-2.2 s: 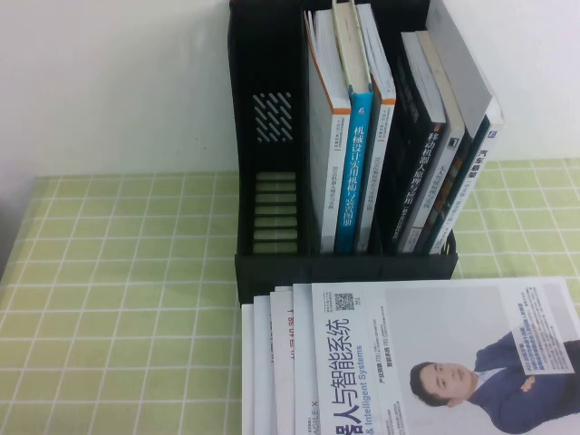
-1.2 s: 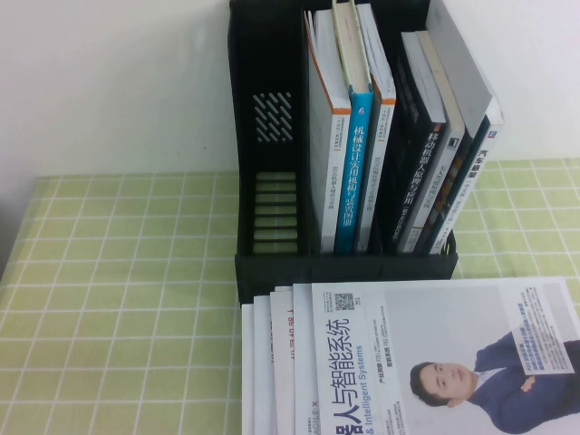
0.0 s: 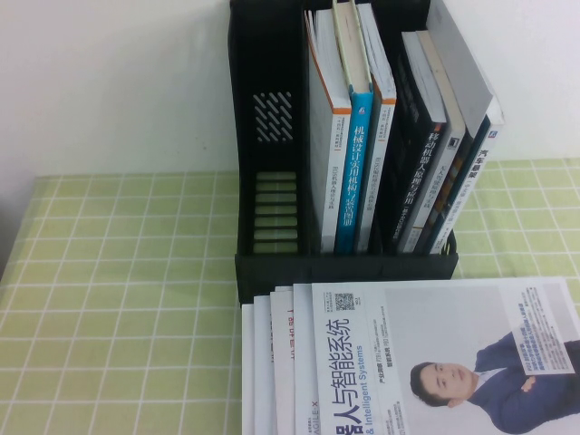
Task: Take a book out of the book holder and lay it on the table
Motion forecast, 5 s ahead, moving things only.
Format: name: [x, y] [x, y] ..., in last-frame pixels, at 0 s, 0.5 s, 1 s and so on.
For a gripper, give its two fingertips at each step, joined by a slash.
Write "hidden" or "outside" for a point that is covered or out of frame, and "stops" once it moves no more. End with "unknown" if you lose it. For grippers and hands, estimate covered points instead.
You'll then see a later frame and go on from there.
white and teal car suspension book: [452, 149] [452, 149] [452, 149] [452, 149] [452, 149] [452, 148] [450, 147] [449, 147] [449, 145] [455, 134] [450, 172]
black book: [412, 142] [412, 142] [412, 142] [412, 142] [412, 142] [410, 142] [404, 141] [399, 141] [391, 141] [396, 141] [405, 142]
gray-spined book with loose cover: [437, 136] [437, 136] [437, 136] [437, 136] [437, 136] [433, 136] [424, 135] [418, 135] [411, 135] [416, 136] [427, 136]
robot's left gripper: outside outside [25, 242]/[25, 242] [267, 152]/[267, 152] [481, 43]/[481, 43] [530, 39]/[530, 39] [472, 53]/[472, 53] [469, 52]/[469, 52] [454, 48]/[454, 48] outside outside
robot's right gripper: outside outside outside outside outside [560, 222]/[574, 221] [511, 179]/[536, 170] [446, 180]/[474, 171] [427, 149]/[436, 146] [467, 12]/[478, 8] [455, 132]/[456, 119]

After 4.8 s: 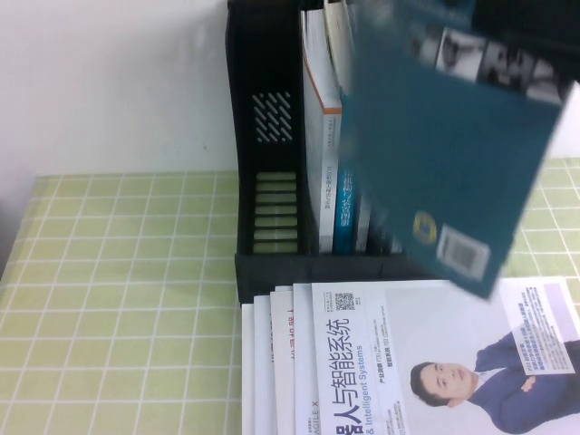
white and teal car suspension book: [458, 127] [438, 240] [438, 309] [445, 342] [431, 351] [436, 362] [437, 374] stops
black book: [399, 141] [415, 143] [422, 143] stops
gray-spined book with loose cover: [419, 136] [439, 137] [448, 138] stops
robot's left gripper: outside [206, 109]/[206, 109] [146, 297]/[146, 297] [135, 316]/[135, 316] [129, 325]/[129, 325] [128, 326]/[128, 326] [128, 327]/[128, 327] [109, 380]/[109, 380] [93, 421]/[93, 421] outside outside
robot's right gripper: outside [472, 282]/[473, 265] [452, 285]/[456, 269] [377, 346]/[374, 330] [393, 428]/[390, 412] [404, 428]/[402, 412] outside [315, 197]/[315, 188] [475, 386]/[475, 385] [500, 406]/[500, 405] [499, 405]/[499, 404]

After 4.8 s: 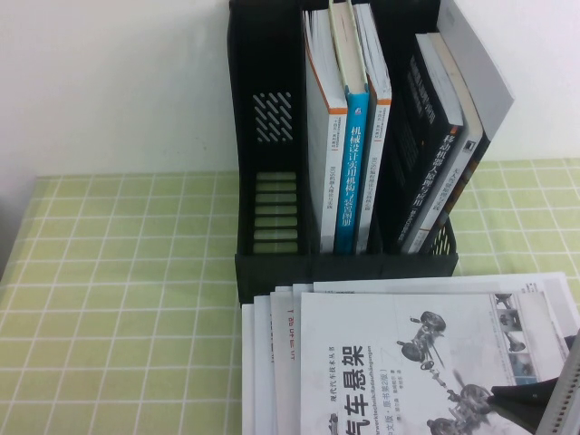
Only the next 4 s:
robot's left gripper: outside [78, 409]/[78, 409] outside outside stops
robot's right gripper: [499, 404]/[499, 403] [500, 406]/[500, 405] [500, 405]/[500, 405] [502, 403]/[502, 402] outside outside outside stops

